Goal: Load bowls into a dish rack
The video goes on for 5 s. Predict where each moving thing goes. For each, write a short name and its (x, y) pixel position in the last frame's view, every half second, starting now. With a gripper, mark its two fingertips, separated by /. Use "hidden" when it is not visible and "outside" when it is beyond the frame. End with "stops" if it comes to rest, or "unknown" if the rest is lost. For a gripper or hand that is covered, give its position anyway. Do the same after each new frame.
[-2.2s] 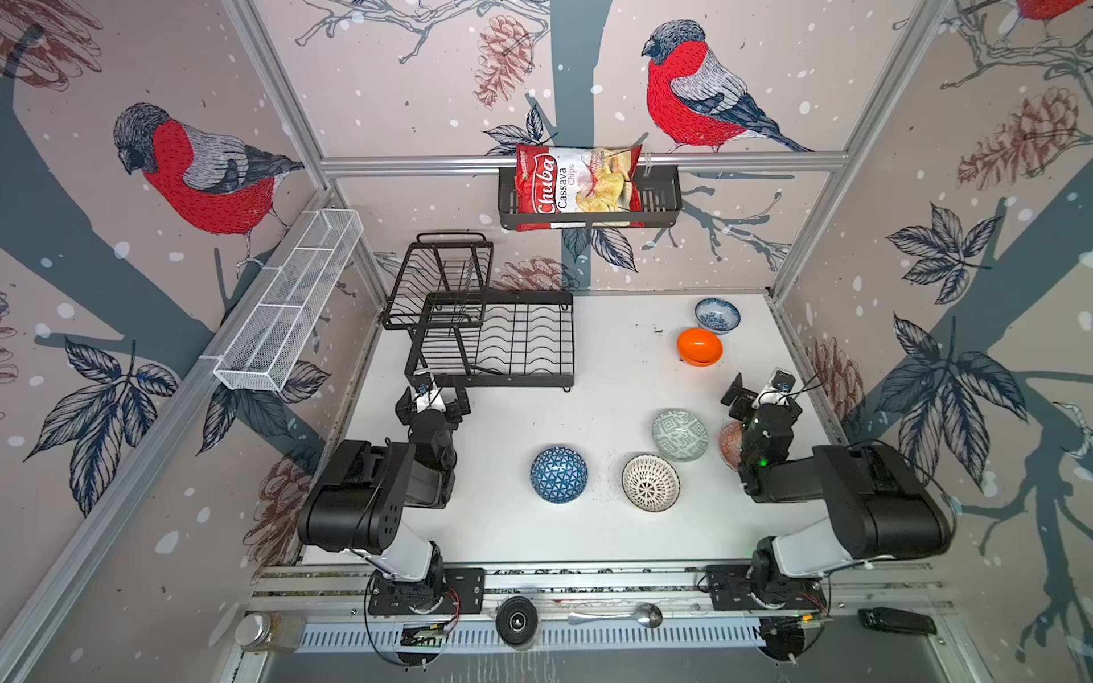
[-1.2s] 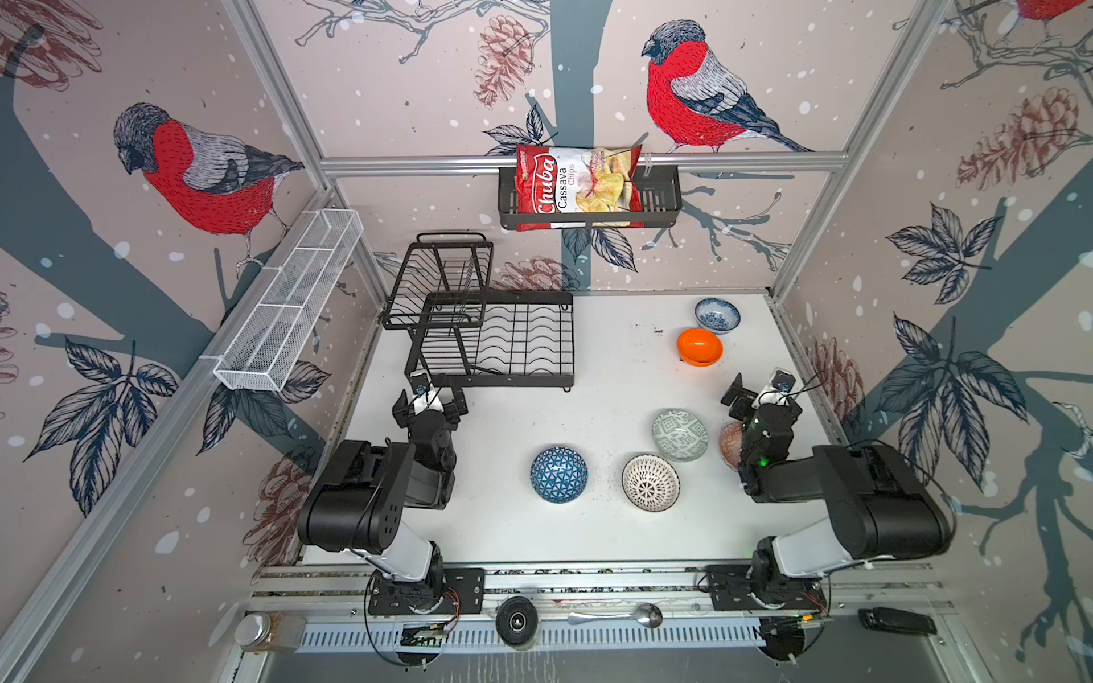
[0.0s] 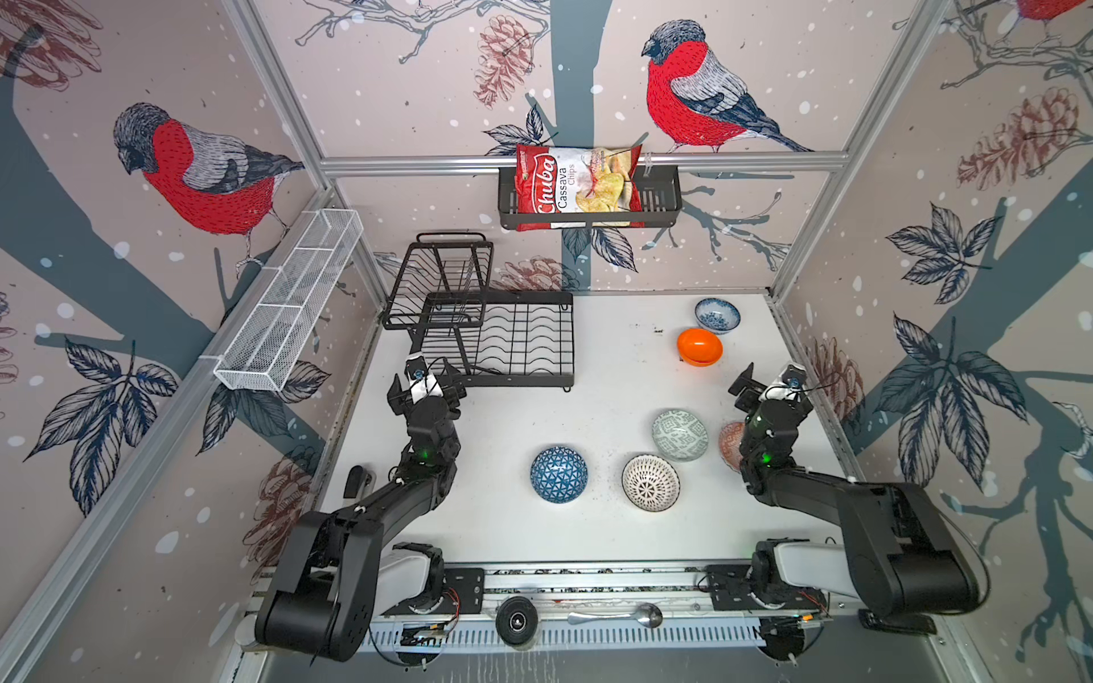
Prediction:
green patterned bowl: (680, 434) (680, 434) (680, 434) (680, 434) (680, 434) (680, 434) (679, 433) (683, 421) (702, 398) (718, 395) (719, 396)
robot's left gripper: (398, 376)/(443, 362) (432, 374)/(476, 359) (528, 359)/(573, 360) (570, 377)/(614, 386) (582, 387)/(624, 396) (583, 390)/(625, 398) (583, 391)/(625, 399) (583, 390)/(625, 399) (580, 385)/(623, 393) (578, 384)/(621, 391) (572, 382)/(614, 388)
robot's right gripper: (750, 365)/(795, 385) (751, 353)/(791, 377) (713, 356)/(754, 374) (686, 390)/(720, 399) (683, 406)/(707, 411) (682, 413)/(702, 417) (685, 420)/(701, 424) (688, 425)/(692, 426) (729, 408)/(732, 409) (736, 402)/(747, 409) (704, 378)/(733, 391)

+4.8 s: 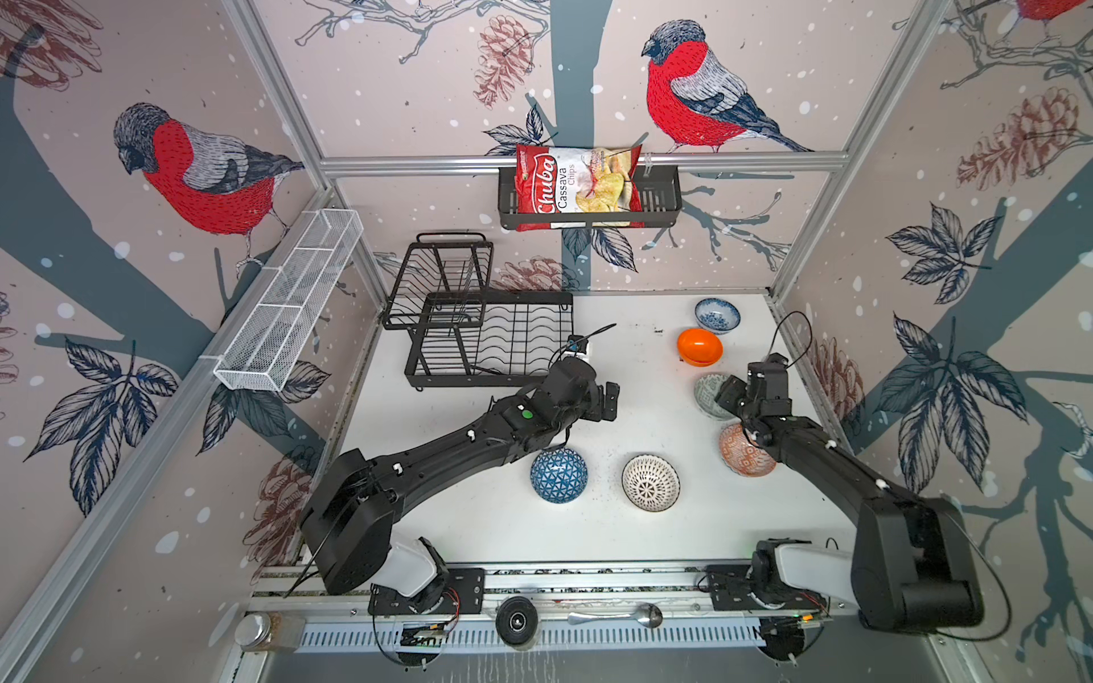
white lattice-patterned bowl: (651, 482) (651, 482) (651, 482) (651, 482) (657, 471) (673, 443) (681, 432) stops
black wire dish rack: (480, 323) (480, 323) (480, 323) (480, 323) (480, 323) (480, 323) (480, 323) (480, 323) (480, 323) (495, 325) (510, 327)
robot's left gripper: (575, 382)/(617, 389) (563, 391)/(605, 395) (561, 403)/(602, 406) (563, 399)/(604, 402) (565, 397)/(606, 400) (562, 392)/(603, 395) (557, 388)/(598, 389) (522, 389)/(562, 384) (506, 403)/(542, 392) stops
robot's right gripper: (723, 386)/(747, 400) (672, 396)/(703, 402) (655, 446)/(682, 448) (655, 467)/(678, 469) (664, 456)/(669, 457) (700, 436)/(702, 437) (693, 424)/(714, 432) (632, 371)/(673, 379) (572, 347)/(602, 348) (564, 347)/(578, 348) (590, 348)/(591, 348)

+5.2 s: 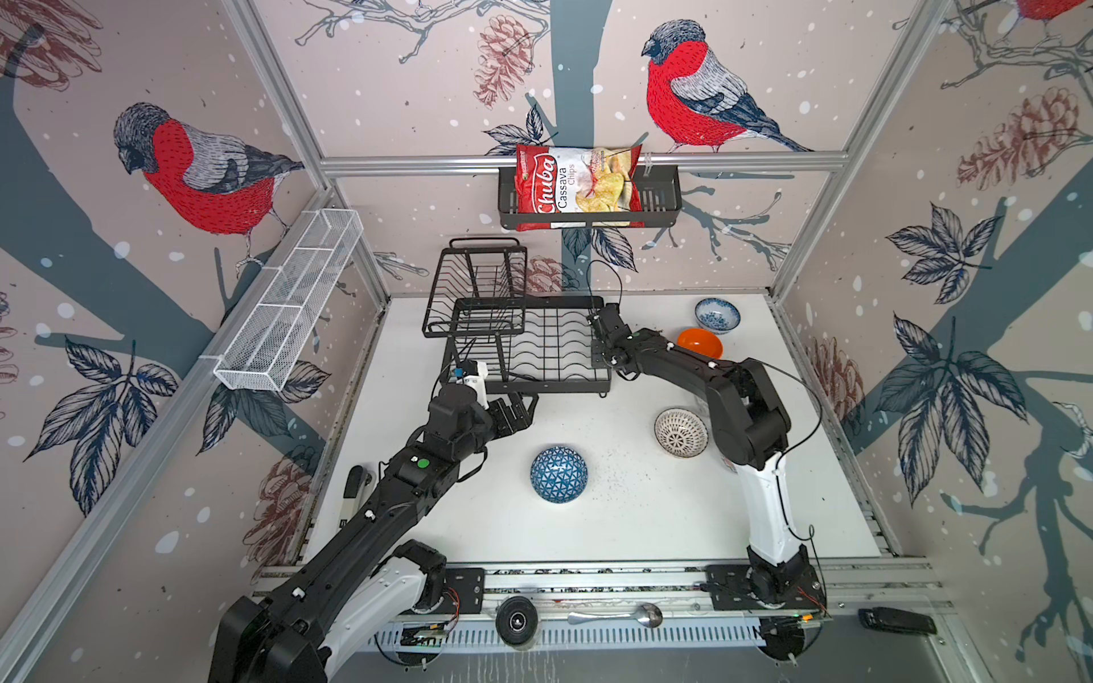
dark blue patterned bowl: (558, 473) (558, 473) (558, 473) (558, 473) (559, 473) (560, 472) (590, 446) (635, 392) (655, 334) (656, 307) (653, 304)
black wire dish rack: (516, 328) (532, 331) (548, 334) stops
robot's left gripper: (503, 407)/(536, 396) (505, 407)/(538, 397) (508, 426)/(543, 418) (509, 437)/(547, 432) (519, 458)/(545, 457) (536, 473)/(540, 473) (562, 448)/(565, 448) (604, 381)/(607, 382) (629, 330)/(633, 330) (624, 294)/(628, 294) (620, 299)/(624, 299)
robot's right gripper: (607, 353)/(608, 353) (643, 366)/(644, 366) (641, 359)/(642, 359) (635, 353)/(657, 351) (637, 360)/(677, 361) (647, 370)/(686, 372) (662, 362)/(701, 371) (694, 312)/(731, 330) (711, 272)/(738, 299) (689, 271)/(705, 300) (672, 271)/(679, 298)

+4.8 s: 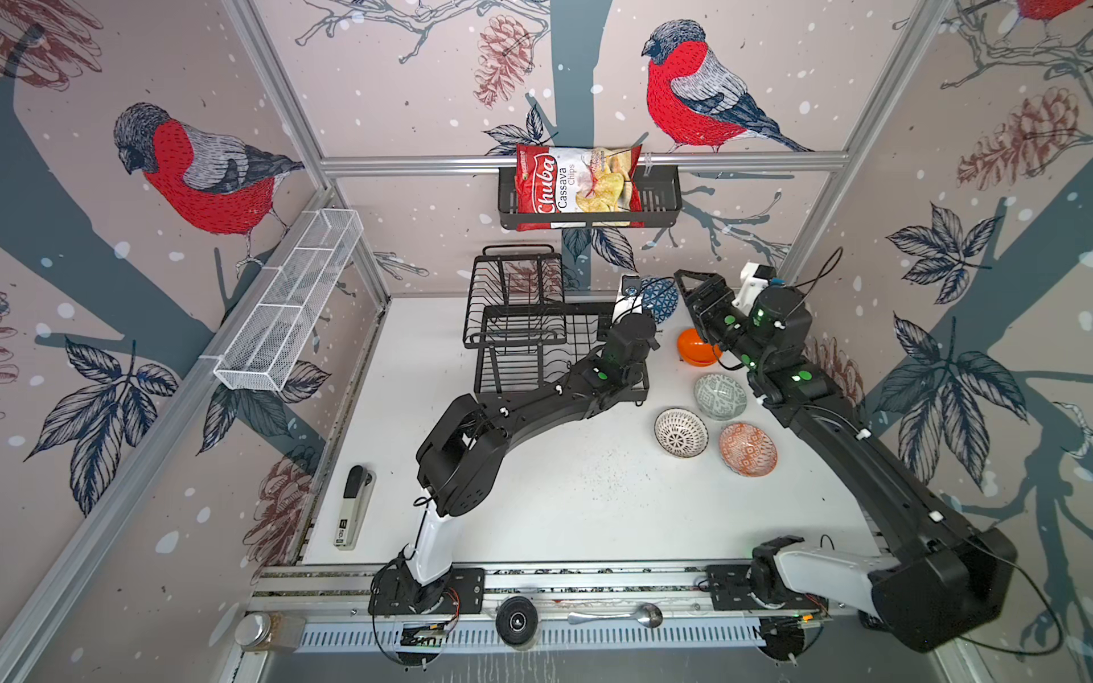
dark blue patterned bowl: (654, 302) (650, 307) (647, 311) (646, 312) (646, 312) (647, 304) (668, 299) (671, 311) (656, 318) (628, 321) (597, 322)
robot's left gripper: (622, 295)/(626, 296) (618, 299)/(622, 299) (619, 305)/(622, 306) (617, 310)/(621, 310) (620, 309)/(624, 310) (623, 313)/(631, 314) (613, 313)/(636, 316) (585, 313)/(634, 318) (565, 300)/(614, 307) (530, 308)/(578, 321) (507, 290)/(551, 299)
robot's right gripper: (678, 273)/(688, 300) (661, 273)/(665, 298) (649, 278)/(650, 292) (645, 288)/(645, 292) (651, 290)/(650, 294) (655, 295)/(655, 298) (668, 294)/(669, 295) (669, 304)/(670, 305) (648, 313)/(649, 315) (622, 317)/(623, 318) (592, 318)/(593, 319)

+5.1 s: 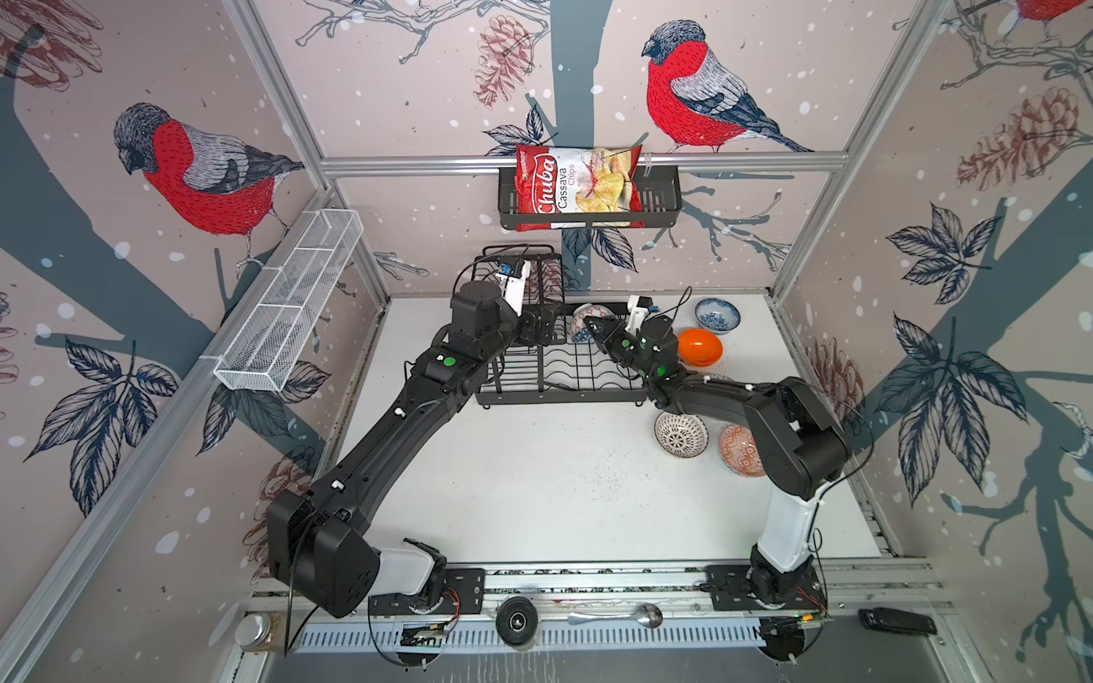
dark blue patterned bowl: (591, 323) (582, 323) (569, 323) (556, 323) stops
robot's left gripper: (514, 294)/(557, 306) (496, 298)/(538, 309) (500, 302)/(541, 312) (499, 302)/(541, 312) (497, 302)/(539, 312) (497, 303)/(539, 312) (496, 302)/(538, 312) (496, 301)/(537, 311) (493, 301)/(535, 310) (487, 299)/(530, 308) (505, 299)/(548, 315)
robot's right gripper: (585, 318)/(586, 319) (570, 315)/(571, 316) (554, 312)/(554, 313) (550, 311)/(550, 312) (550, 313)/(550, 314) (554, 316)/(554, 317) (556, 316)/(556, 319) (556, 313)/(556, 320) (560, 305)/(560, 315) (580, 298)/(583, 312) (605, 297)/(625, 320)

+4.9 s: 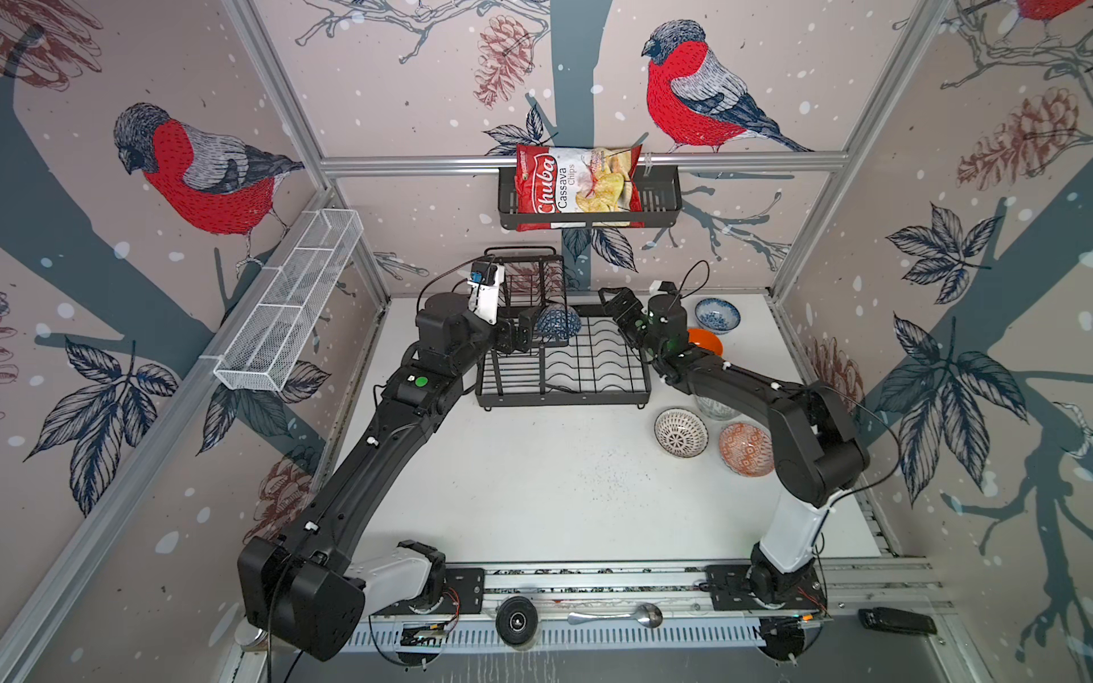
white lattice-patterned bowl: (681, 432) (681, 432) (681, 432) (681, 432) (680, 432) (680, 432) (678, 420) (674, 406) (671, 394) (667, 389) (657, 370)
robot's left gripper: (495, 296)/(539, 309) (566, 317)/(608, 346) (608, 346)/(649, 376) (613, 370)/(653, 398) (612, 380)/(652, 406) (614, 384)/(654, 410) (617, 397)/(656, 417) (633, 393)/(658, 403) (648, 385)/(656, 388) (646, 381)/(651, 382) (632, 363)/(637, 364)
robot's right gripper: (599, 291)/(615, 317) (643, 331)/(674, 350) (672, 389)/(703, 406) (684, 414)/(710, 430) (691, 428)/(712, 441) (692, 442)/(699, 447) (693, 431)/(695, 432) (691, 406)/(693, 407) (688, 401)/(690, 403) (685, 398)/(688, 399) (673, 359)/(691, 372)

